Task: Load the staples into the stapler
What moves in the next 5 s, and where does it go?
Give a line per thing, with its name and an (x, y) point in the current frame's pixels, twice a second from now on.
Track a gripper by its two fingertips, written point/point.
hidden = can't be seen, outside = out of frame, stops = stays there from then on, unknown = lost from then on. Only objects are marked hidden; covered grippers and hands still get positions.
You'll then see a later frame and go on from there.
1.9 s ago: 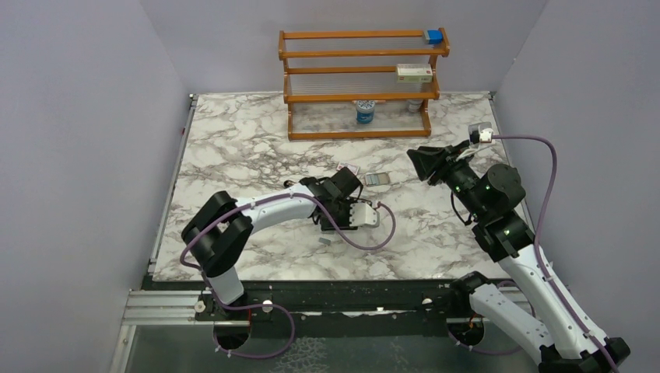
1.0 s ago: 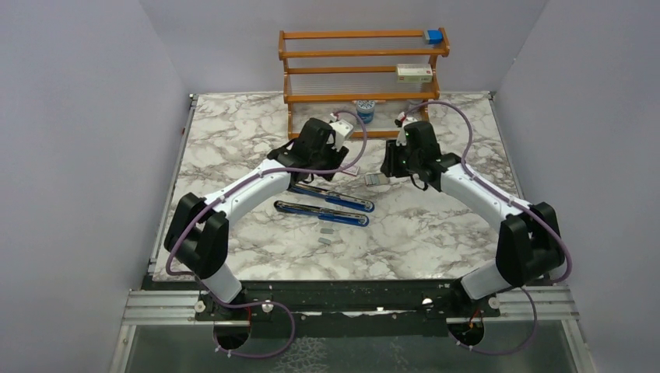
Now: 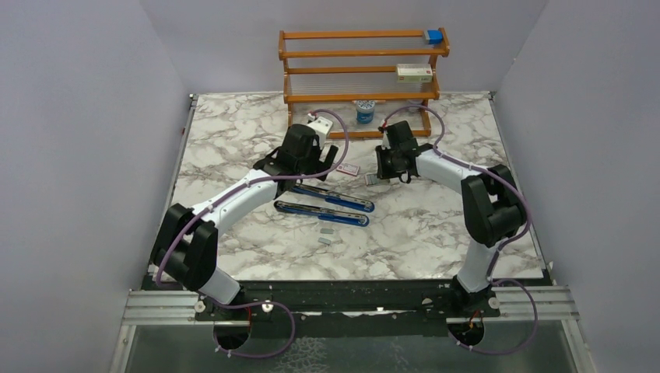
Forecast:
robot's left gripper: (299, 152)/(326, 165) (299, 152)/(325, 165) (300, 152)/(326, 166) (301, 152)/(326, 166) (301, 153)/(326, 166) (301, 154)/(326, 167) (307, 155)/(332, 167) (333, 160)/(356, 156) (363, 172)/(380, 168) (373, 166)/(389, 164) (375, 170)/(387, 168)

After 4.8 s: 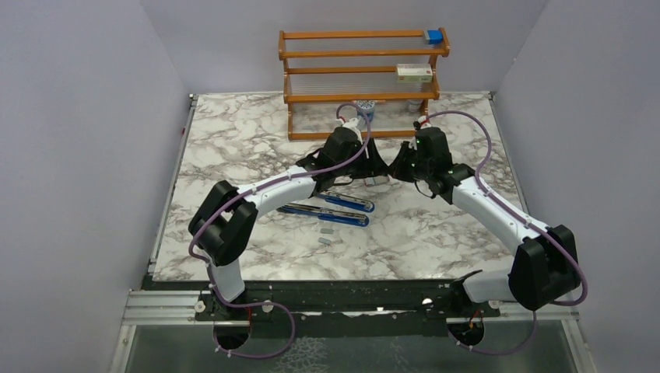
robot's left gripper: (374, 170)/(388, 168) (376, 170)/(386, 169) (379, 170)/(385, 169) (381, 170)/(385, 170) (382, 170)/(385, 170) (382, 170)/(384, 170) (380, 173)/(383, 173) (361, 179)/(363, 180) (346, 224)/(346, 227) (346, 243)/(345, 246) (345, 251)/(344, 254)

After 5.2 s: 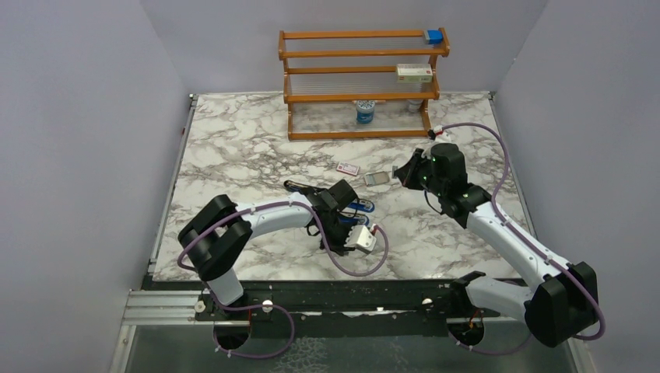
silver staple strip: (395, 171) (396, 172) (396, 169) (397, 163) (393, 157) (391, 149) (387, 230) (401, 248) (410, 258) stops
robot's left gripper: (345, 253)/(344, 256) (345, 255)/(343, 258) (351, 245)/(348, 253) (356, 205)/(356, 216) (352, 143)/(363, 163) (361, 147)/(367, 170) (348, 142)/(360, 163) (335, 142)/(353, 158) (335, 148)/(353, 163) stops
robot's right gripper: (397, 171)/(398, 171) (398, 171)/(398, 171) (398, 171)/(398, 171) (402, 167)/(402, 167) (395, 154)/(395, 154) (382, 142)/(382, 141) (393, 144)/(394, 144) (401, 173)/(407, 173) (416, 212)/(424, 215) (408, 242)/(418, 246) (407, 252)/(418, 255)

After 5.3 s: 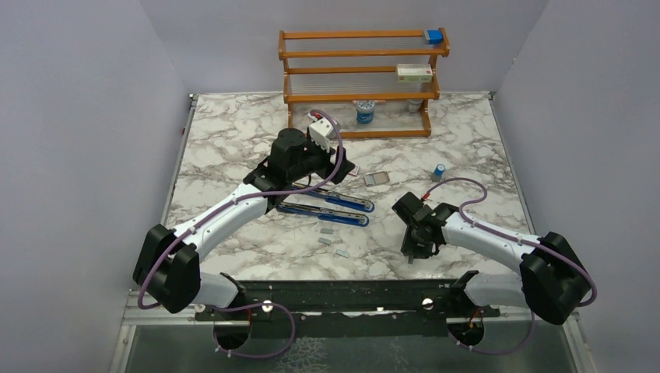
silver staple strip: (410, 258) (409, 257) (407, 252) (384, 179) (367, 131) (364, 153) (362, 170) (361, 172) stops
robot's left gripper: (337, 152)/(355, 165) (337, 152)/(355, 165) (338, 151)/(356, 164) (318, 122)/(340, 135) (329, 128)/(345, 150) (354, 144)/(359, 173) (363, 162)/(364, 182) (367, 168)/(365, 188) stops
robot's right gripper: (407, 253)/(415, 255) (408, 253)/(413, 255) (408, 252)/(411, 252) (371, 178)/(373, 178) (369, 127)/(371, 126) (369, 150)/(370, 147) (364, 167)/(365, 164) (364, 171)/(365, 167) stops

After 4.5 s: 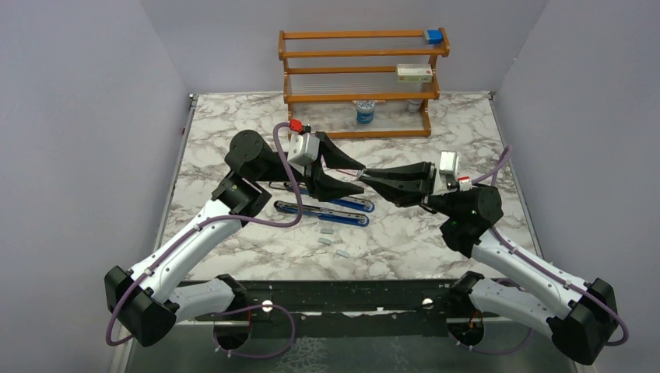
robot's left gripper: (366, 168)/(365, 188) (366, 170)/(365, 186) (366, 171)/(365, 184) (367, 169)/(366, 186) (366, 172)/(366, 182) (366, 174)/(366, 180) (366, 174)/(366, 179) (363, 168)/(364, 172) (355, 213)/(355, 216) (353, 235)/(352, 239) (344, 240)/(342, 243)
robot's right gripper: (362, 173)/(363, 170) (363, 173)/(364, 169) (363, 173)/(364, 169) (364, 173)/(365, 170) (364, 173)/(365, 169) (364, 173)/(364, 170) (363, 177)/(365, 167) (385, 174)/(392, 155) (419, 143)/(433, 142) (435, 160)/(449, 161) (433, 162)/(446, 163)

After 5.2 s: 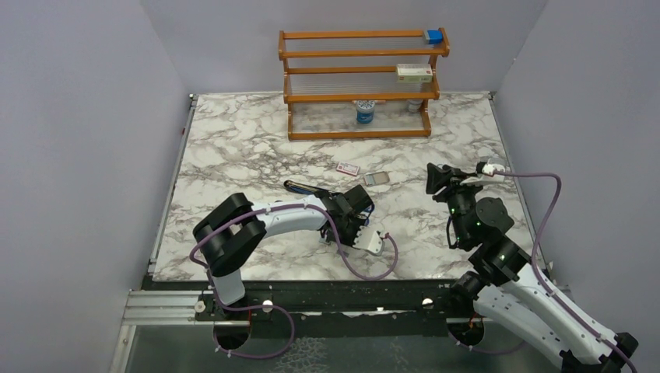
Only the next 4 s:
robot's left gripper: (344, 239)/(343, 242) (350, 232)/(347, 239) (343, 178)/(348, 190) (318, 168)/(331, 178) (293, 155)/(312, 160) stops
robot's right gripper: (430, 162)/(444, 164) (427, 164)/(441, 164) (415, 168)/(435, 168) (365, 206)/(385, 192) (351, 245)/(361, 227) (350, 250)/(358, 235) (351, 245)/(358, 232) (347, 243)/(352, 233) (345, 242)/(349, 233)

